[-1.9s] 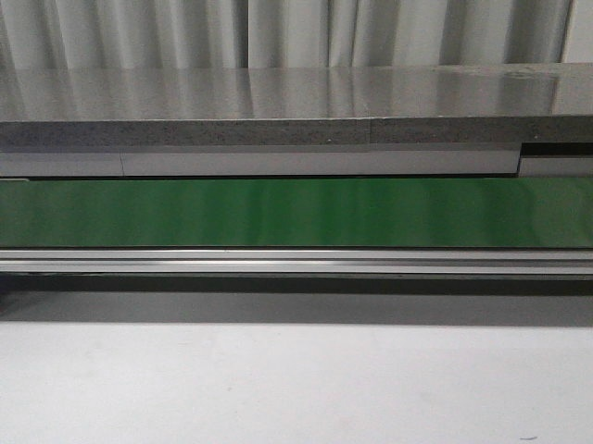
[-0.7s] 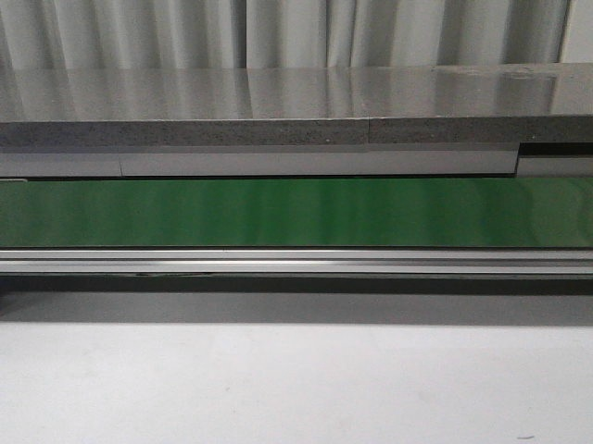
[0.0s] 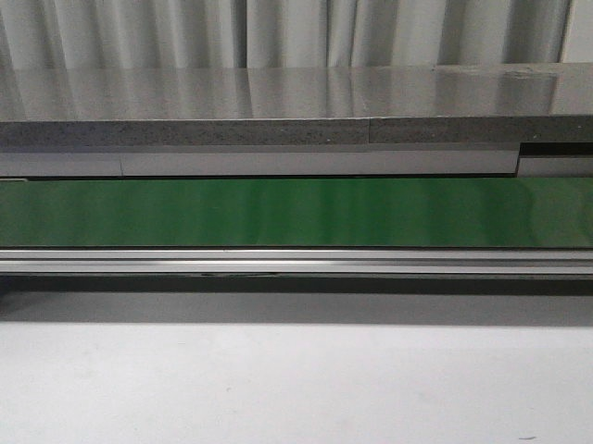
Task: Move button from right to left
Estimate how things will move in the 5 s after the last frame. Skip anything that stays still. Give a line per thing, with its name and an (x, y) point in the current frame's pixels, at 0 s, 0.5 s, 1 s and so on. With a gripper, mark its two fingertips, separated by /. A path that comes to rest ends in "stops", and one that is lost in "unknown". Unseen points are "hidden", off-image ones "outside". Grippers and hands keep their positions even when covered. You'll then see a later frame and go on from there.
black push button with yellow cap: hidden hidden hidden (586, 187) (561, 191) (531, 197) (492, 198) (448, 198) (404, 198) (359, 198) (314, 199)

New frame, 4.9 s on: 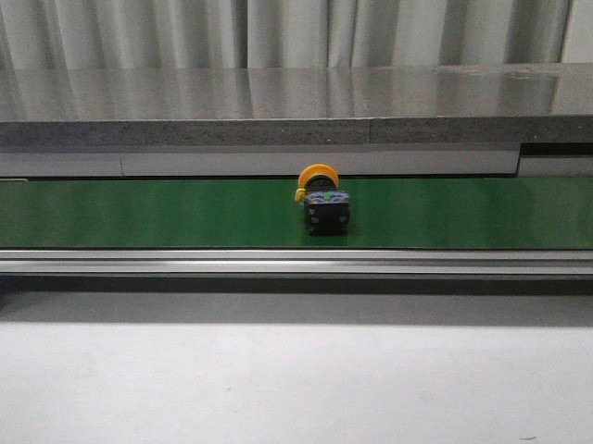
black push button with yellow cap: (323, 199) (277, 199) (237, 199) (195, 199) (152, 199) (108, 199) (70, 194) (43, 188) hidden hidden hidden
black robot gripper: outside outside outside (22, 110)/(124, 91) (58, 153)/(155, 141) (60, 194)/(151, 186) (30, 202)/(103, 200) (6, 197)/(56, 200) outside outside outside

